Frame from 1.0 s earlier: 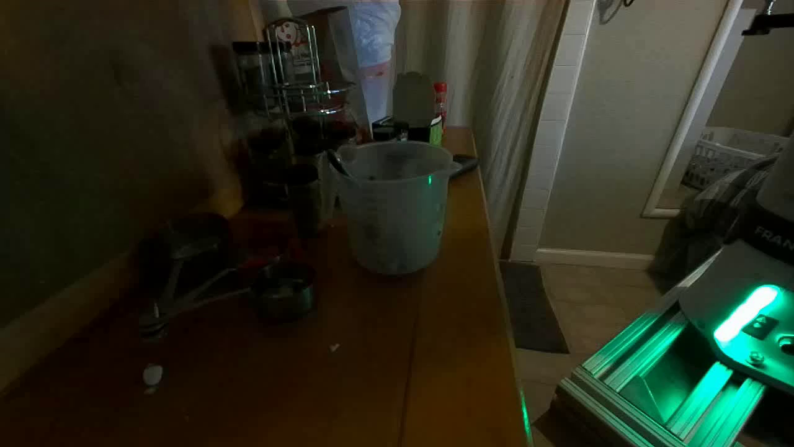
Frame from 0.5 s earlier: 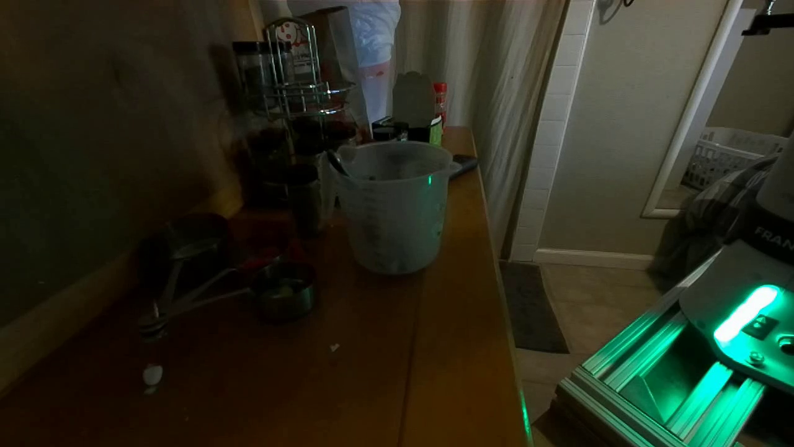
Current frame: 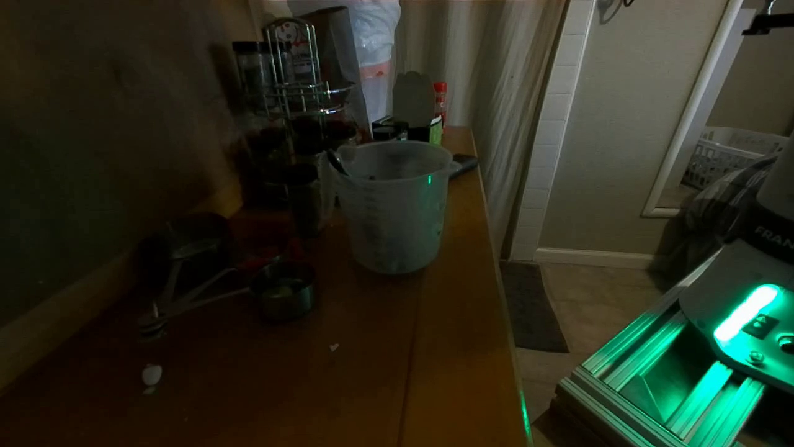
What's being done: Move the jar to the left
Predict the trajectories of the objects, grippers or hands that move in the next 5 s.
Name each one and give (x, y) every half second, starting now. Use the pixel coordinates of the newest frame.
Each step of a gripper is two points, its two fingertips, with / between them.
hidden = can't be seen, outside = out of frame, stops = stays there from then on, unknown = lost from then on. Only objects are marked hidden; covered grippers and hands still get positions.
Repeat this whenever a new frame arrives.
translucent plastic measuring jug: (393, 205) (393, 205) (393, 205) (393, 205) (393, 205) (393, 205) (393, 205) (393, 205) (393, 205) (391, 205) (382, 183)
gripper: outside outside outside (430, 67)/(386, 69) (411, 79)/(366, 81) (379, 127)/(335, 137) (360, 136)/(311, 152) (356, 149)/(310, 165) (359, 158)/(315, 172) (348, 162)/(327, 169) (341, 147)/(319, 151)

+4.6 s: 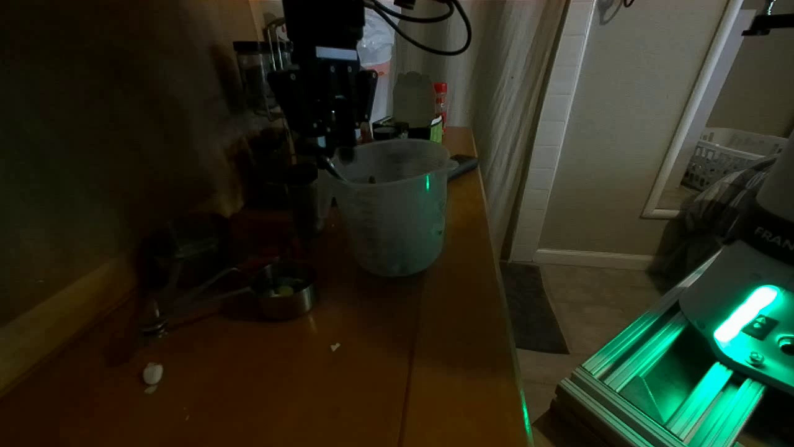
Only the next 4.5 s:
translucent plastic measuring jug: (391, 205) (380, 178) (378, 163) (416, 221) (385, 252) (306, 275) (255, 304) (206, 329) (174, 339) (174, 339)
gripper: (348, 162)/(328, 168) (336, 135)/(312, 137) (361, 106)/(332, 103) (379, 150)/(343, 154) (361, 160)/(321, 163) (328, 185)/(285, 186) (300, 212)/(255, 215) (256, 228)/(210, 231) (259, 223)/(167, 228) (300, 129)/(167, 127)

